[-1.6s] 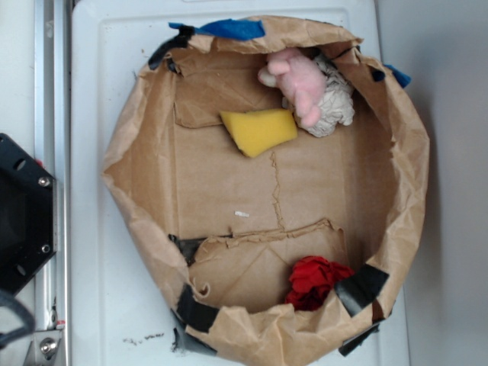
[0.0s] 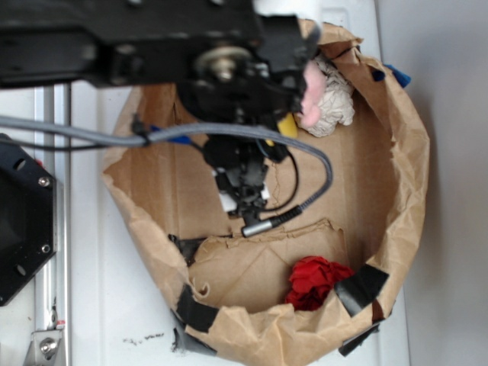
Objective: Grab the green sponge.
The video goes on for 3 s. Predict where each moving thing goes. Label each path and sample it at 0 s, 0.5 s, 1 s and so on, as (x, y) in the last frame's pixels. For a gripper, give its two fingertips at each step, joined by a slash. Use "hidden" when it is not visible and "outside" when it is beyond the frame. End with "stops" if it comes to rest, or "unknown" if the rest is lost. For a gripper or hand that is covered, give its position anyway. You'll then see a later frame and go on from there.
pink plush toy: (296, 84) (296, 84) (296, 84) hidden (301, 83) (312, 80) (316, 80)
robot's right gripper: (223, 124)/(247, 204) (227, 126)/(250, 205) (242, 127)/(264, 203) (263, 132)/(281, 201) (263, 127)/(278, 193) (274, 118)/(289, 178) (276, 128)/(286, 165)

